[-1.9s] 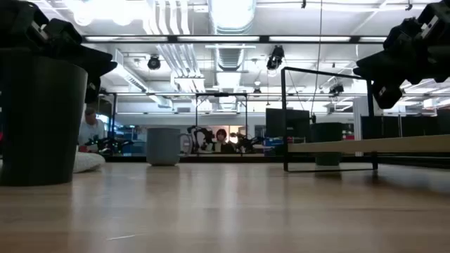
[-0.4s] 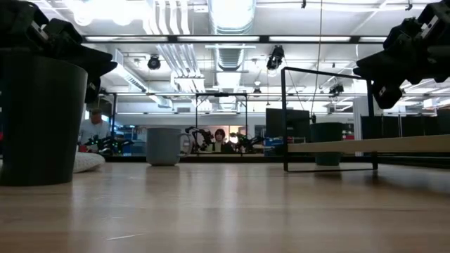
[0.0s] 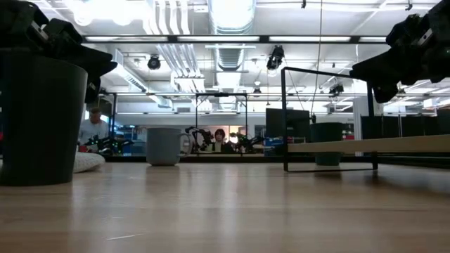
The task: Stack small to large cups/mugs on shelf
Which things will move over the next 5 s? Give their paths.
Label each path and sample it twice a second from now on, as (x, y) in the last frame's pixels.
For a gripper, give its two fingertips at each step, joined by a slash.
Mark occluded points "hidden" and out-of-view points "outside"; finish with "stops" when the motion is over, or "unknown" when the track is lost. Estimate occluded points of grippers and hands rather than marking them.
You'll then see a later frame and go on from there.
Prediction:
robot's left gripper: (117, 72)/(113, 66) (117, 72)/(113, 66) (117, 72)/(114, 67) (123, 27)/(120, 20) outside outside (176, 2)/outside (179, 75)/(181, 74) (173, 114)/(176, 113) (174, 118)/(175, 117) (168, 127)/(169, 127)
robot's right gripper: (353, 69)/(351, 73) (352, 70)/(351, 74) (360, 61)/(359, 68) (370, 3)/(369, 9) outside (370, 49)/(370, 51) (356, 73)/(356, 73) (335, 71)/(338, 70) (329, 68)/(332, 67) stops

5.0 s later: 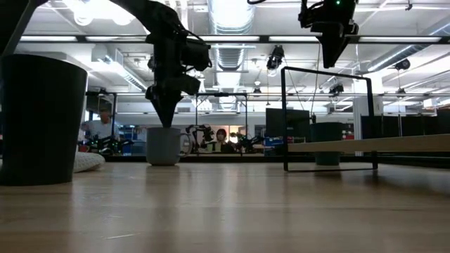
gray mug: (166, 146) (166, 146) (171, 114) (210, 27) (295, 14) (335, 64) (341, 88) (342, 100) stops
robot's left gripper: (168, 127)/(169, 127) (169, 136)/(169, 136) (177, 95)/(177, 95) (209, 1)/(209, 1) outside (330, 47)/(330, 47) (336, 67)/(336, 67) (336, 81)/(336, 81) (338, 80)/(338, 80) (340, 78)/(340, 78) (342, 76)/(342, 76)
robot's right gripper: (327, 68)/(330, 67) (327, 68)/(330, 67) (327, 68)/(330, 67) (332, 58)/(334, 57) (342, 39)/(346, 40) (343, 41)/(347, 42) (343, 41)/(347, 42) (350, 26)/(352, 32) (388, 3)/(387, 12) (380, 48)/(380, 53) (376, 54)/(375, 59)

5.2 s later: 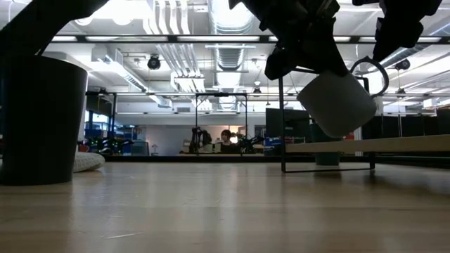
gray mug: (340, 99) (342, 98) (343, 97) (343, 96) (342, 96) (346, 94) (348, 92) (351, 92) (356, 92) (358, 97) (359, 105)
robot's left gripper: (344, 74)/(344, 74) (343, 72)/(343, 72) (344, 70)/(344, 70) (344, 68)/(344, 68) (344, 70)/(344, 70) (344, 67)/(344, 67) (351, 59)/(351, 59) (349, 62)/(349, 62) (341, 61)/(347, 52) (331, 17)/(336, 7) (327, 13)/(332, 4)
robot's right gripper: (375, 57)/(374, 61) (370, 52)/(369, 56) (376, 56)/(374, 60) (374, 59)/(374, 63) (377, 57)/(376, 61) (374, 57)/(373, 61) (372, 58)/(371, 62) (371, 64)/(371, 66) (369, 60)/(369, 61) (384, 74)/(384, 76) (387, 88)/(386, 90)

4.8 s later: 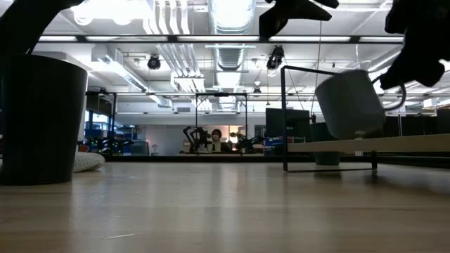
gray mug: (354, 104) (366, 106) (375, 108) (379, 108) stops
robot's left gripper: (328, 13)/(333, 3) (324, 19)/(329, 10) (323, 22)/(328, 14) (319, 27)/(325, 19) (305, 14)/(309, 7) (284, 13)/(287, 7) outside outside outside outside outside
robot's right gripper: (381, 84)/(381, 86) (396, 93)/(395, 95) (412, 111)/(408, 116) (429, 99)/(424, 103) (424, 40)/(420, 46) (380, 8)/(380, 11) (380, 3)/(380, 7) outside outside (317, 40)/(318, 43) (306, 92)/(308, 94)

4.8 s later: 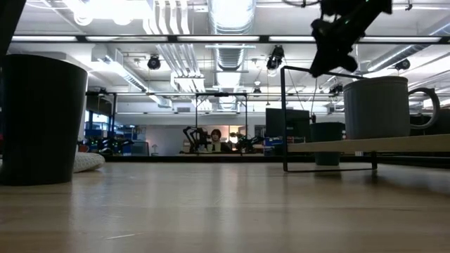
dark teal ribbed cup: (327, 143) (327, 143) (327, 143) (327, 143) (328, 143) (331, 117) (336, 55) (364, 26) (407, 21) (432, 33) (433, 64)
robot's left gripper: outside outside outside outside outside outside outside outside (224, 6)/(226, 2) (221, 7)/(223, 3) (213, 13)/(215, 9)
robot's right gripper: (310, 73)/(312, 76) (306, 108)/(308, 110) (319, 115)/(322, 116) (320, 118)/(323, 119) (321, 128)/(323, 129) (324, 122)/(324, 122) (329, 53)/(329, 53) outside outside outside outside

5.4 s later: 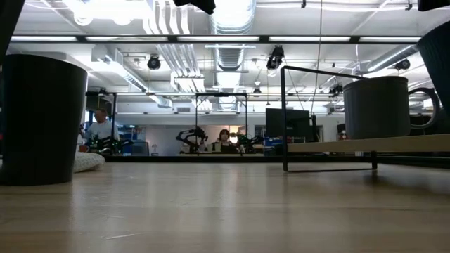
dark teal ribbed cup: (442, 73) (444, 77) (446, 79) (447, 82) stops
robot's left gripper: (213, 13)/(214, 9) (213, 13)/(214, 9) (213, 13)/(214, 9) (212, 13)/(213, 9) (206, 16)/(207, 12) outside outside (83, 27)/(89, 20) (62, 41)/(68, 36) (72, 61)/(78, 59) (62, 74)/(68, 72)

